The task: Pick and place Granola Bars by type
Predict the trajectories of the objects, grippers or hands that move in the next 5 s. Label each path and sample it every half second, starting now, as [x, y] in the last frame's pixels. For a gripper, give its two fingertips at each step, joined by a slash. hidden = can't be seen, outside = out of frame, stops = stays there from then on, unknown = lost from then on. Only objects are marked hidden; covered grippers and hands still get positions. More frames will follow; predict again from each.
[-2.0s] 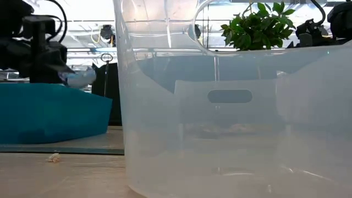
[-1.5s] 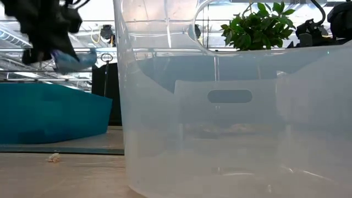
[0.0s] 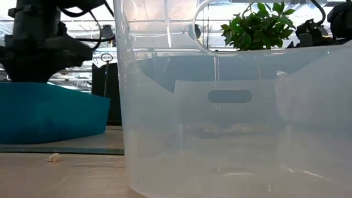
robot's left gripper: [25, 107]/[26, 107] [42, 107]/[42, 106] [29, 107]/[29, 107] [29, 107]/[30, 107] [37, 106]/[43, 106] [97, 42]/[101, 40] [126, 34]/[124, 28] [111, 49]/[109, 45] [106, 60]/[103, 57] [101, 59]/[98, 56] [98, 62]/[96, 59]
robot's right gripper: [261, 70]/[262, 73] [261, 70]/[262, 73] [261, 70]/[262, 72] [261, 70]/[262, 73] [261, 70]/[262, 73] [261, 70]/[262, 73] [261, 70]/[262, 73] [261, 70]/[262, 73] [261, 70]/[262, 72] [261, 66]/[262, 71] [253, 98]/[252, 100]

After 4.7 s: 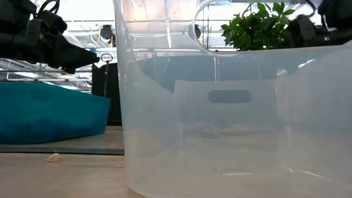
clear plastic bin: [237, 101] [237, 101] [237, 101] [237, 101] [237, 101] [237, 101] [237, 101] [240, 101] [255, 99] stops
red Chewy granola bar: [238, 130] [238, 130] [238, 130] [237, 104] [236, 61] [248, 19] [256, 16] [243, 37] [231, 62] [229, 136] [220, 134]
robot's left gripper: [99, 59]/[96, 56] [98, 66]/[95, 63] [97, 72]/[95, 69] [97, 72]/[95, 69] [102, 56]/[101, 53] [110, 55]/[109, 54] [111, 62]/[111, 60] stops
robot's right gripper: [259, 62]/[259, 67] [252, 120]/[248, 119] [245, 136]/[242, 132] [239, 129]/[238, 129] [215, 75]/[215, 75] [235, 25]/[235, 25] [248, 12]/[247, 12] [225, 55]/[225, 55] [217, 73]/[214, 74] outside/[204, 20] [212, 58]/[212, 58]

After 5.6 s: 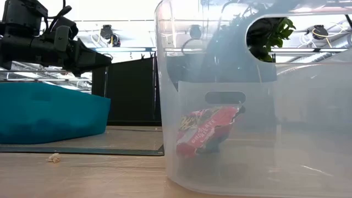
red Chewy granola bar: hidden hidden hidden hidden hidden hidden hidden [230, 29] [250, 33] stops
robot's right gripper: [209, 116]/[210, 117] [209, 129]/[210, 129] [208, 124]/[209, 124] [206, 128]/[207, 129] [206, 131]/[206, 132] [198, 114]/[198, 114] [219, 14]/[219, 14] outside outside outside [253, 9]/[253, 9]

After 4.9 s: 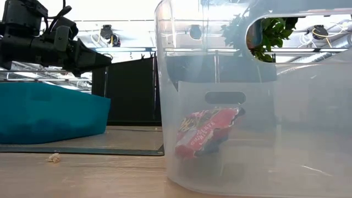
red Chewy granola bar: [252, 34] [242, 19] [217, 12] [236, 38] [268, 52] [269, 58] [232, 69] [224, 76] stops
robot's right gripper: [254, 8]/[254, 8] outside outside outside outside outside outside/[244, 23] [225, 50]/[216, 64] [207, 83]/[205, 87] [208, 105]/[208, 108] [215, 126]/[214, 129]

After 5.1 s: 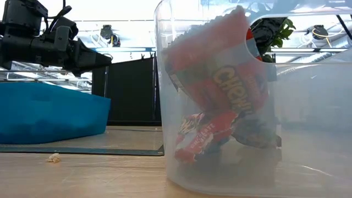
red and blue granola bar: hidden hidden hidden hidden hidden hidden [250, 19] hidden hidden [234, 6] [220, 16]
robot's right gripper: [214, 131]/[214, 134] [210, 130]/[210, 134] [205, 126]/[204, 130] [196, 124]/[196, 128] [195, 140]/[195, 140] [195, 127]/[195, 127] [204, 74]/[204, 74] [238, 23]/[238, 23] outside outside [200, 32]/[200, 32]

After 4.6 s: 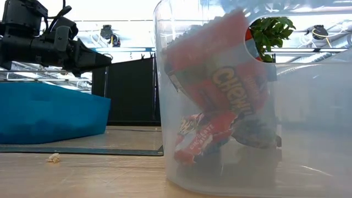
clear plastic bin: [256, 99] [257, 99] [263, 98] [270, 98] stops
red Chewy granola bar: [205, 136] [207, 136] [220, 136] [235, 139] stops
red Chewy granola bar: [224, 77] [226, 78] [236, 83] [249, 88] [249, 88] stops
red and blue granola bar: [234, 6] [232, 21] [276, 36] [268, 31] [279, 52] [311, 131] stops
robot's right gripper: outside [200, 57]/[200, 57] [211, 102]/[211, 102] [211, 83]/[209, 86] [228, 33]/[223, 38] [246, 24]/[230, 41] [262, 51]/[252, 58] [263, 58]/[259, 65] [256, 67]/[253, 71] [263, 65]/[260, 67] [266, 63]/[262, 67]

